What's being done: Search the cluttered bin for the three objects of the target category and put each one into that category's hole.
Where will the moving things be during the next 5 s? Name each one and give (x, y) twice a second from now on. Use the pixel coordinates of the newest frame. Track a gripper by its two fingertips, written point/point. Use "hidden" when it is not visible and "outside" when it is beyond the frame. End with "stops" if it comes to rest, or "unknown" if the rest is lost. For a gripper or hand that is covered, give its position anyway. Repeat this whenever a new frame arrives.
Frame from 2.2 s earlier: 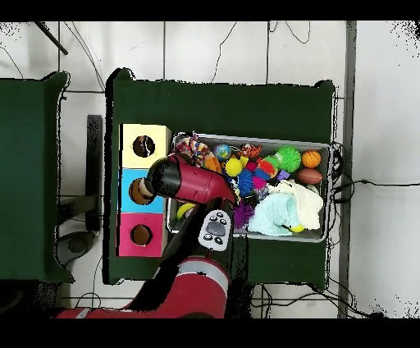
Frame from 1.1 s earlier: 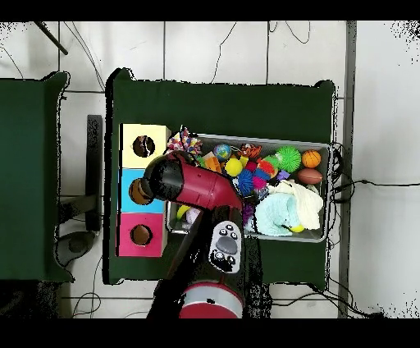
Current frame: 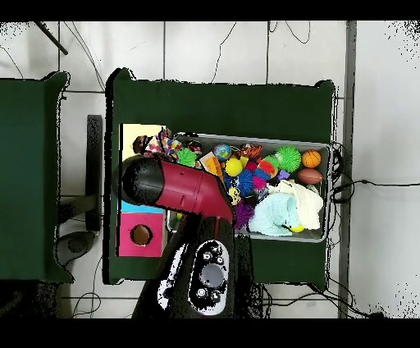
polka-dot cloth: (165, 144) (172, 148) (178, 158) stops
green spiky ball: (186, 159) (191, 167) (195, 171) stops
gripper: (166, 161)/(166, 161) (160, 157)/(172, 162) (162, 153)/(176, 160) (159, 153)/(173, 159) (163, 146)/(177, 152) (169, 151)/(182, 157) (174, 152)/(187, 157) (182, 159)/(194, 165) (183, 165)/(195, 171) (178, 172)/(189, 178) (171, 173)/(182, 180)

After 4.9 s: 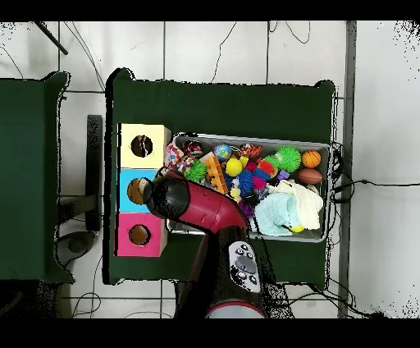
gripper: (170, 173)/(182, 179) (171, 169)/(182, 176) (173, 147)/(184, 154) (167, 139)/(179, 146) (159, 145)/(171, 151) (157, 156)/(170, 162) (177, 147)/(189, 154) (184, 146)/(196, 153) (184, 152)/(195, 159) (183, 160)/(194, 167) (171, 165)/(183, 172)

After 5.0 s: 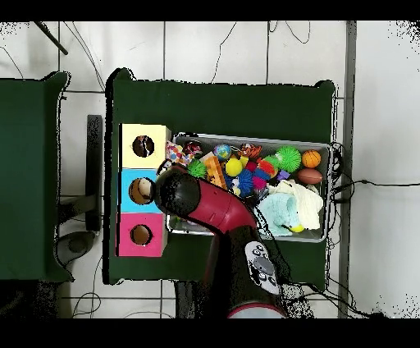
polka-dot cloth: (178, 155) (179, 152) (180, 151) (180, 151) (180, 151) (180, 151) (180, 151) (178, 154) (177, 155) (177, 153) (168, 150)
gripper: (171, 165)/(183, 172) (175, 157)/(185, 165) (176, 156)/(187, 163) (172, 157)/(182, 164) (173, 158)/(181, 163) (175, 160)/(175, 160) (174, 159)/(174, 159) (171, 165)/(171, 165) (169, 162)/(169, 162) (169, 159)/(169, 159) (161, 159)/(161, 159)

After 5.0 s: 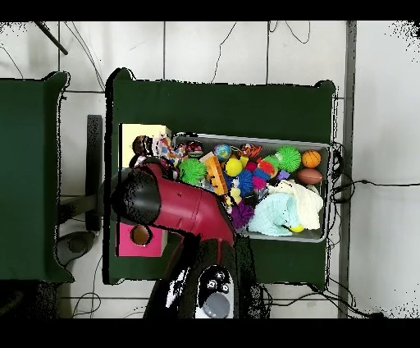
polka-dot cloth: (168, 150) (161, 148) (159, 146) (156, 145) (141, 152) (139, 152) (144, 145) (142, 146) (138, 146) stops
gripper: (161, 159)/(161, 159) (157, 159)/(157, 159) (157, 155)/(157, 155) (152, 156)/(152, 156) (135, 166)/(135, 166) (133, 166)/(133, 166) (149, 153)/(149, 153) (144, 154)/(144, 154) (132, 153)/(144, 161) stops

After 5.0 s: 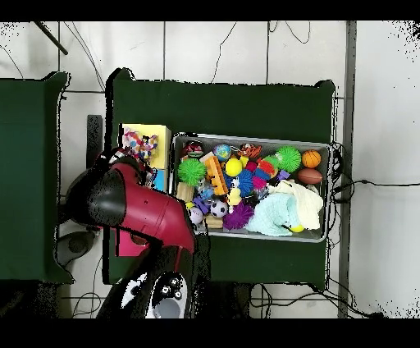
polka-dot cloth: (140, 144) (128, 148) stops
gripper: (133, 150)/(146, 159) (122, 155)/(136, 164) (125, 148)/(139, 157) (112, 156)/(124, 163) (114, 163)/(114, 163) (125, 156)/(125, 156) (136, 151)/(136, 151) (134, 153)/(134, 153) (123, 161)/(123, 161) (132, 160)/(132, 160) (155, 150)/(155, 150)

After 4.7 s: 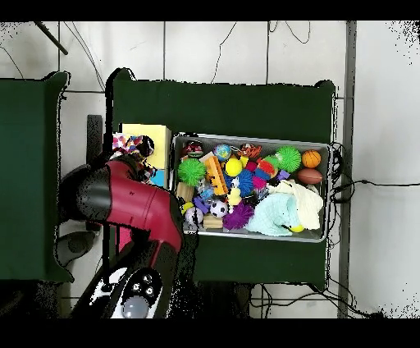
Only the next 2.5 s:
polka-dot cloth: (127, 150) (127, 149) (123, 148) (106, 148) hidden hidden
gripper: (152, 151)/(152, 151) (148, 155)/(148, 155) (139, 157)/(139, 157) (142, 155)/(142, 155) (144, 154)/(144, 154) (157, 147)/(157, 147)

